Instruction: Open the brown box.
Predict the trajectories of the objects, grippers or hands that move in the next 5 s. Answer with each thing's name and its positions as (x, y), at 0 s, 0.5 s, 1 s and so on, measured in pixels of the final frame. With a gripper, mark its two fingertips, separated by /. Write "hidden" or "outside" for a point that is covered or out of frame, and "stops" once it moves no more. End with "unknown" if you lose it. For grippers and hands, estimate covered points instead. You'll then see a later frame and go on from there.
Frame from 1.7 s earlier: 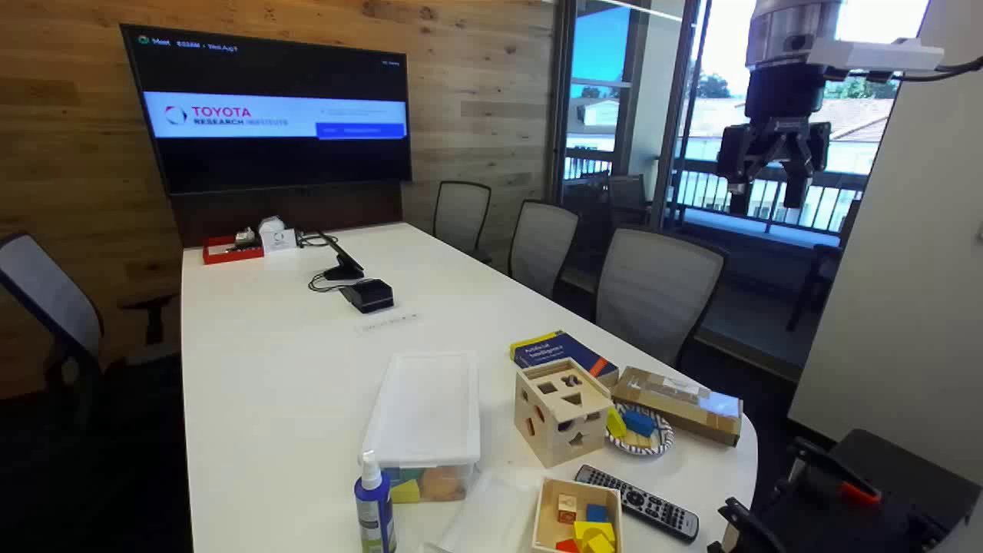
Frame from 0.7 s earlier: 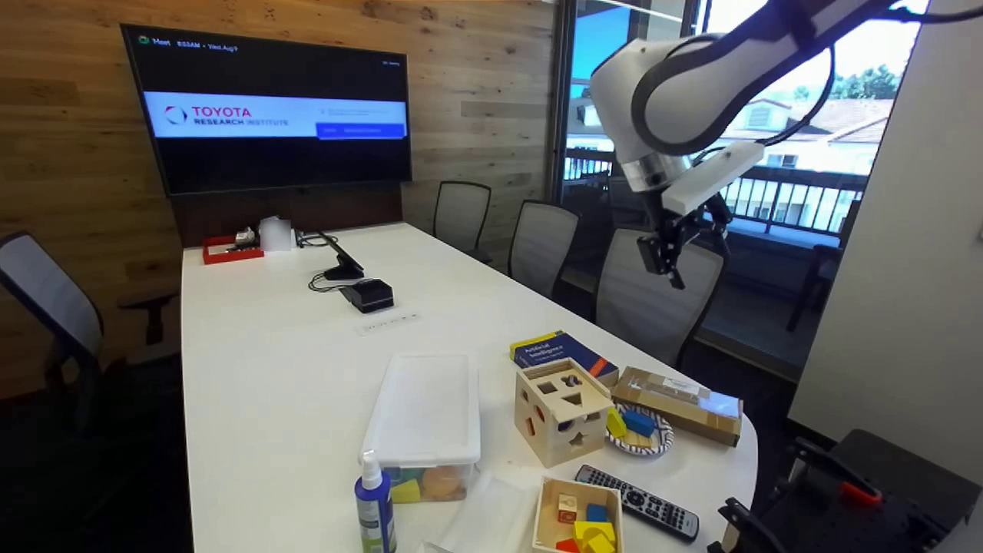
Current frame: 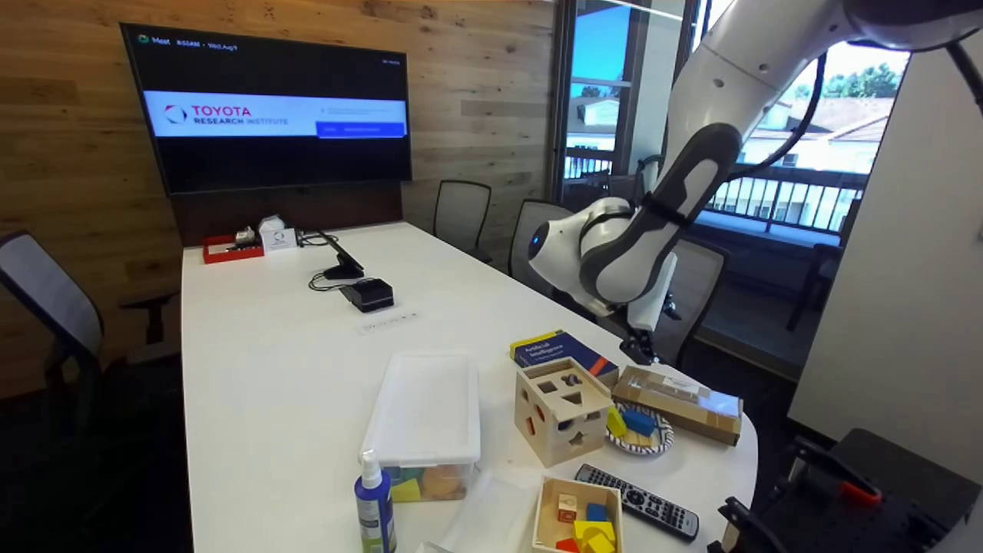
gripper: (677, 322)/(665, 362) (650, 363)/(641, 402) (663, 379)/(651, 416) (673, 384)/(660, 419) (675, 378)/(662, 413) (680, 386)/(666, 421) (678, 386)/(668, 410) (670, 392)/(668, 397) (665, 383)/(664, 385) (670, 366)/(669, 368) (672, 351)/(671, 353)

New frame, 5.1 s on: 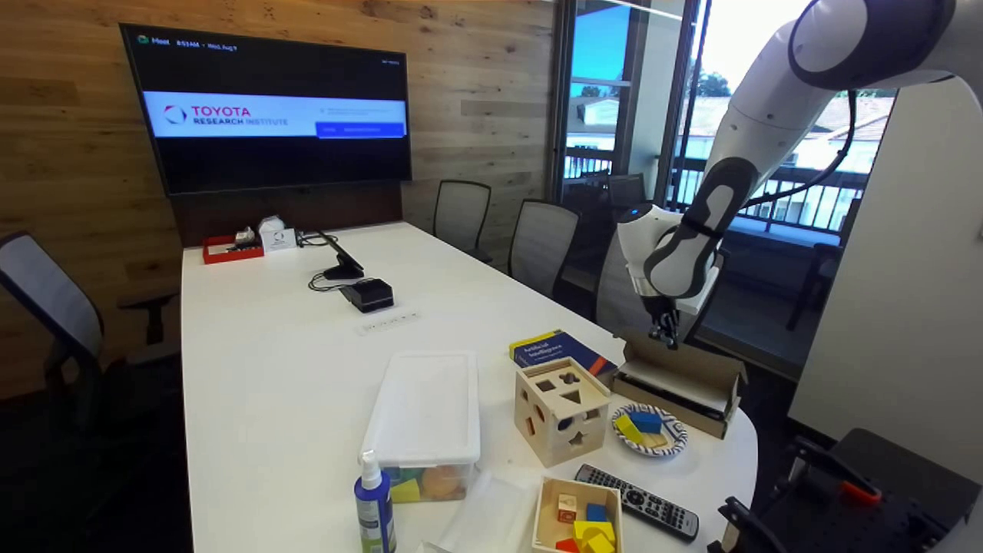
gripper: (673, 347)/(672, 349) (685, 329)/(684, 331) (693, 326)/(692, 327) (697, 321)/(696, 322) (695, 313)/(694, 314) (699, 314)/(693, 317) (700, 300)/(682, 310) (704, 278)/(681, 291) (710, 260)/(686, 272) (704, 256)/(680, 268) (701, 257)/(678, 269)

